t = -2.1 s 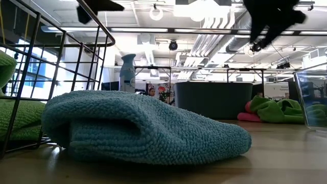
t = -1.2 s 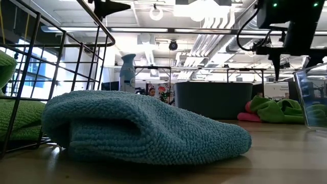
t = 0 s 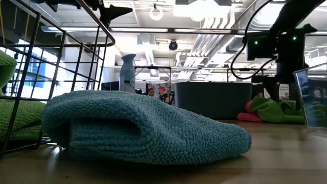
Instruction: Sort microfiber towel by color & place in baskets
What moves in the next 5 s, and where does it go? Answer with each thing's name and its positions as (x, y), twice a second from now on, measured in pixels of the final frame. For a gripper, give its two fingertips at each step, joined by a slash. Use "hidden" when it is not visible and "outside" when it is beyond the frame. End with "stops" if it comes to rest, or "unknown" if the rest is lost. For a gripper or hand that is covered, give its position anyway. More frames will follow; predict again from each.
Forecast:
green microfiber towel: (287, 110) (287, 111) (270, 83) (254, 57) (234, 37) (171, 9) (108, 3) (78, 15) (48, 28) (18, 41) (17, 43)
robot's left gripper: (133, 10)/outside (133, 10)/outside (133, 10)/outside (133, 2)/outside outside outside outside outside outside outside outside
robot's right gripper: (277, 109)/(296, 112) (282, 112)/(288, 113) (268, 74)/(268, 74) (247, 20)/(247, 20) (224, 6)/(224, 6) outside outside outside outside outside outside

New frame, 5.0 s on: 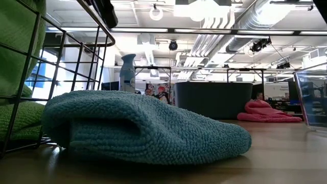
green microfiber towel: (17, 43) (14, 64) (18, 56) (21, 48) (29, 55) (36, 64) stops
robot's left gripper: outside outside outside outside outside outside outside outside (145, 11)/outside stops
robot's right gripper: outside outside outside/(2, 20) outside outside outside (214, 23)/(225, 24) (267, 70)/(287, 70) (267, 100)/(283, 99) (264, 104)/(279, 103) (266, 105)/(280, 103)

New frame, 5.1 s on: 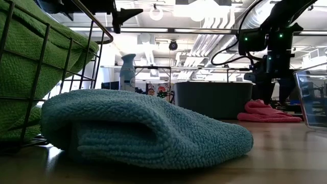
pink microfiber towel: (266, 113) (266, 113) (266, 113) (267, 115) (270, 114) (270, 112) (268, 107) (266, 100) (263, 99) (258, 109) (258, 114)
robot's left gripper: (143, 10)/outside (143, 8)/outside (143, 8)/outside (143, 7)/outside outside outside outside stops
robot's right gripper: (266, 105)/(280, 103) (260, 104)/(275, 103) (258, 113)/(271, 111) (259, 121)/(270, 119) (266, 120)/(269, 120) (264, 114)/(265, 114) (262, 98)/(262, 98) (266, 90)/(266, 90) (231, 51)/(231, 51) (235, 69)/(237, 72) (240, 108)/(243, 110)

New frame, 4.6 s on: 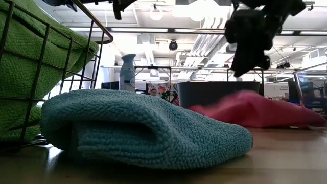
pink microfiber towel: (256, 111) (258, 115) (235, 93) (206, 65) (197, 53) (206, 73) (211, 82) (215, 93) hidden hidden hidden
robot's right gripper: (231, 72)/(234, 77) (241, 115)/(243, 115) (243, 131)/(246, 129) (226, 85)/(226, 85) (193, 39)/(193, 39) (208, 56)/(208, 56) (213, 64)/(213, 64) (213, 83)/(213, 83) (214, 103)/(215, 103) (209, 101)/(218, 104) (206, 82)/(217, 87)

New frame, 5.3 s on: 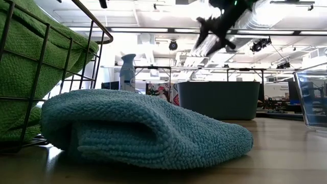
pink microfiber towel: hidden hidden hidden hidden hidden hidden hidden hidden (124, 68) (160, 23) (187, 20)
robot's left gripper: outside outside (99, 43)/(105, 33) (72, 81)/(81, 81) (78, 98)/(87, 99) (73, 108)/(83, 110) (71, 115)/(71, 115) (83, 106)/(83, 106) (123, 37)/(123, 37) outside outside
robot's right gripper: (196, 49)/(206, 56) (200, 25)/(209, 32) (209, 29)/(219, 34) (207, 28)/(217, 33) (207, 28)/(216, 34) (207, 28)/(217, 34) (207, 27)/(216, 33) (207, 26)/(216, 33) (202, 22)/(211, 29) (207, 2)/(215, 11) outside

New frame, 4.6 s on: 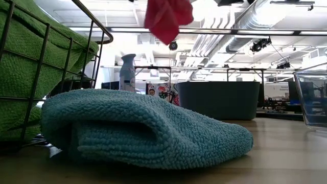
pink microfiber towel: (168, 14) (192, 22) (201, 38) (200, 61) (200, 83) (199, 92) stops
robot's left gripper: outside outside (196, 20)/(196, 20) (207, 45)/(207, 45) (195, 76)/(195, 76) (190, 78)/(190, 78) (193, 76)/(196, 74) (193, 74)/(200, 67) (176, 39)/(181, 31) (146, 5)/(146, 4) outside
robot's right gripper: outside/(217, 6) outside outside outside/(224, 0) outside/(224, 1) outside/(218, 7) outside/(218, 7) outside/(219, 8) (212, 8)/(221, 16) (203, 22)/(212, 29) (200, 17)/(208, 26)

